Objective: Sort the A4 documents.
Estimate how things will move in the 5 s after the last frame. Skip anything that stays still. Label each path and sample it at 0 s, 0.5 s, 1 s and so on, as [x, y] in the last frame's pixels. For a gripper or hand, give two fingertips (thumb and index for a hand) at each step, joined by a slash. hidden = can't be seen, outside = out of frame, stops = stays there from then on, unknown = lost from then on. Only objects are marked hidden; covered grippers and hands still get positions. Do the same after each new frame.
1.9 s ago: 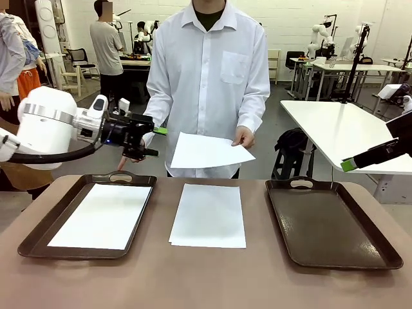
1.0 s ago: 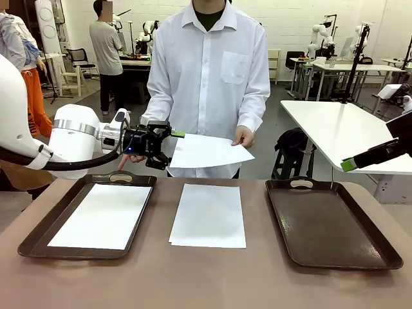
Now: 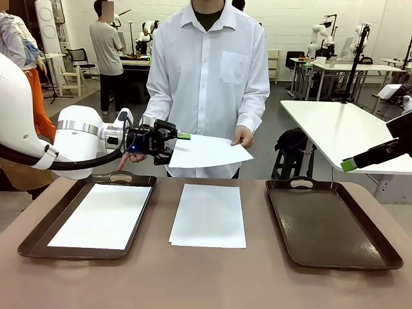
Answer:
white A4 sheet: [207, 151] [207, 149] [207, 150] [208, 155] [198, 162] [196, 164] [193, 163] [174, 162] [135, 182] [121, 189] [113, 197]
hand on the right: [232, 144]/[239, 147] [232, 144]/[239, 146] [233, 143]/[239, 147] [236, 143]/[239, 148] [232, 161]/[236, 166] [238, 171]/[241, 174] [237, 175]/[240, 177] stops
robot's left gripper: [191, 139]/[190, 151] [189, 145]/[189, 145] [190, 144]/[190, 144] [190, 145]/[189, 145] [189, 145]/[189, 145] [189, 145]/[189, 145] [189, 145]/[189, 145] [162, 140]/[162, 140] [129, 161]/[129, 161] [116, 170]/[115, 170] [102, 180]/[102, 180]

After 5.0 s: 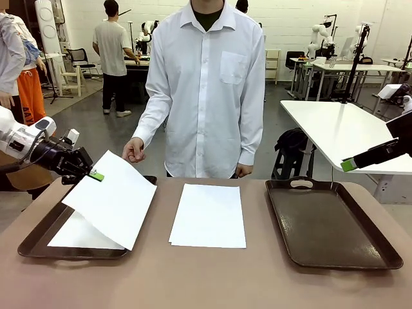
white A4 sheet: [113, 197] [107, 200] [103, 205] [102, 209] [100, 211] [98, 213] stops
hand on the left: [138, 159]/[122, 163] [138, 159]/[120, 168] [138, 159]/[118, 170] [139, 159]/[119, 169] [139, 157]/[120, 168] [143, 156]/[135, 163] [155, 168]/[149, 171] [164, 174]/[159, 176] stops
robot's left gripper: [102, 180]/[102, 180] [96, 184]/[95, 184] [87, 187]/[87, 187] [89, 192]/[89, 193] [90, 190]/[83, 197] [89, 186]/[73, 200] [85, 182]/[64, 196] [86, 181]/[65, 195] [86, 181]/[65, 195] [86, 181]/[65, 195] [95, 165]/[74, 170]

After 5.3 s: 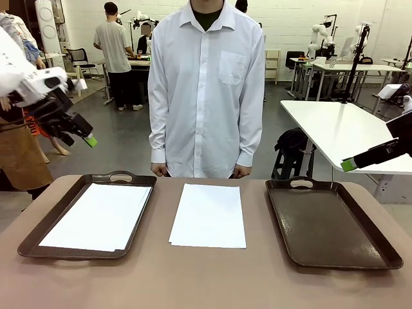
white A4 sheet: [210, 216] [210, 216] [210, 216] [210, 216] [210, 216] [210, 215] [210, 210] [213, 187] [216, 164] [214, 160] [210, 159]
hand on the left: [165, 173]/[160, 176] [165, 173]/[160, 176] [165, 174]/[161, 176] [167, 174]/[163, 176] [174, 171]/[169, 175] [183, 173]/[176, 177] [190, 182]/[182, 183] [190, 168]/[182, 169] [189, 153]/[182, 154] [190, 150]/[183, 152] [188, 148]/[181, 151]
hand on the right: [234, 174]/[238, 178] [234, 174]/[238, 178] [235, 175]/[238, 178] [235, 175]/[239, 178] [239, 172]/[244, 175] [240, 171]/[247, 177] [235, 180]/[241, 187] [235, 167]/[242, 173] [234, 154]/[243, 158] [235, 151]/[244, 155] [242, 152]/[253, 157]
robot's left gripper: [93, 145]/[73, 145] [61, 145]/[46, 144] [48, 149]/[36, 144] stops

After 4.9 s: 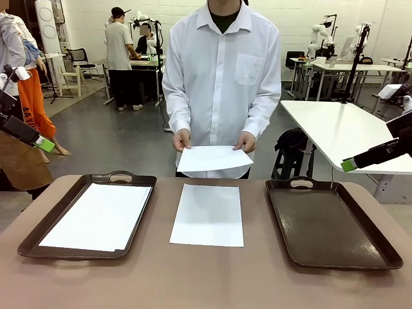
white A4 sheet: [213, 158] [198, 160] [195, 162] [192, 164] [192, 163] [193, 162] [195, 161] stops
hand on the left: [189, 148]/[183, 151] [182, 148]/[174, 149] [179, 148]/[171, 150] [176, 149]/[168, 150] [174, 148]/[167, 150] [174, 147]/[167, 149] stops
hand on the right: [234, 149]/[243, 153] [274, 164]/[294, 174] [286, 167]/[305, 177] [298, 170]/[317, 179] [301, 170]/[320, 179] [298, 167]/[317, 178] stops
robot's right gripper: [366, 160]/[345, 167] [366, 160]/[345, 167] [366, 160]/[345, 167] [366, 160]/[345, 167] [361, 163]/[341, 168] [321, 178]/[301, 173] [277, 182]/[262, 165] [254, 182]/[244, 161] [234, 180]/[226, 157] [227, 172]/[220, 148] [224, 170]/[218, 146]

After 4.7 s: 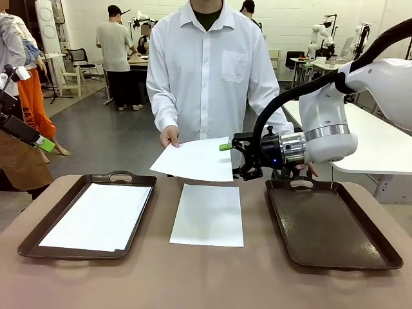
white A4 sheet: [196, 160] [196, 159] [195, 159] [194, 160] [193, 160] [192, 163] [197, 169] [202, 172] stops
hand on the left: [178, 147]/[170, 149] [177, 146]/[169, 148] [176, 146]/[169, 148] [175, 147]/[168, 149] [175, 147]/[167, 149] [174, 147]/[166, 151] [179, 155]/[172, 161] [175, 166]/[170, 170] [164, 174]/[158, 176] stops
robot's right gripper: [227, 173]/[220, 149] [222, 168]/[216, 144] [216, 166]/[213, 148] [212, 163]/[210, 154] [210, 159]/[210, 159] stops

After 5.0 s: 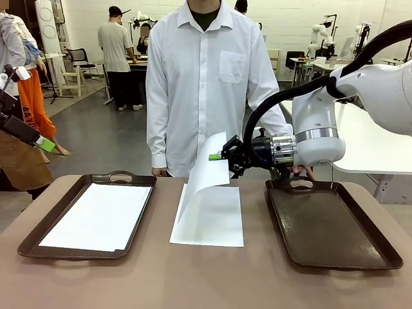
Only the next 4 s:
white A4 sheet: [203, 171] [211, 165] [261, 154] [296, 183] [311, 200] [317, 203] [315, 207] [316, 210] [318, 212]
robot's right gripper: [210, 159]/[210, 159] [218, 153]/[218, 153] [277, 142]/[277, 142] [314, 164]/[314, 164] [316, 186]/[316, 186] [323, 187]/[323, 187] [323, 192]/[323, 192] [331, 197]/[331, 197] [330, 200]/[330, 200]

